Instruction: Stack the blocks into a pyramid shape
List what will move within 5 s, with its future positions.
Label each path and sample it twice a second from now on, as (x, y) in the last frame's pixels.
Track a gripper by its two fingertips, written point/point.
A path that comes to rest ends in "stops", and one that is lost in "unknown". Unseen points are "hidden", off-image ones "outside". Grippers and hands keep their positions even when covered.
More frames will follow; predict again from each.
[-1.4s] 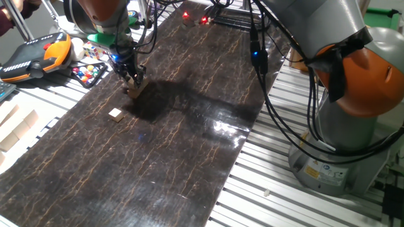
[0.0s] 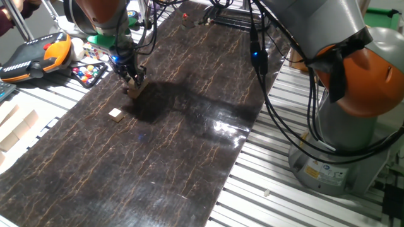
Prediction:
small wooden cube: (116, 115) (116, 115) (116, 115) (116, 115) (116, 115) (116, 115) (116, 115) (116, 115) (116, 115) (117, 108) (122, 92)
gripper: (129, 82)/(137, 85) (129, 82)/(137, 85) (128, 81)/(138, 85) (125, 77)/(139, 83) (119, 80)/(134, 87) (114, 94)/(128, 103) (111, 101)/(125, 111) (110, 106)/(124, 116) (111, 110)/(122, 117) (114, 107)/(121, 111) (118, 88)/(125, 91)

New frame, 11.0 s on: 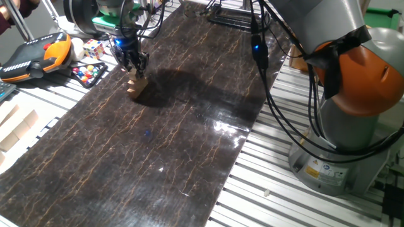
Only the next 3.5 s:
gripper: (131, 73)/(138, 75) (129, 72)/(140, 75) (128, 71)/(141, 75) (129, 68)/(142, 71) (135, 67)/(143, 69) (145, 66)/(145, 66) (149, 66)/(149, 66) (149, 67)/(149, 67)

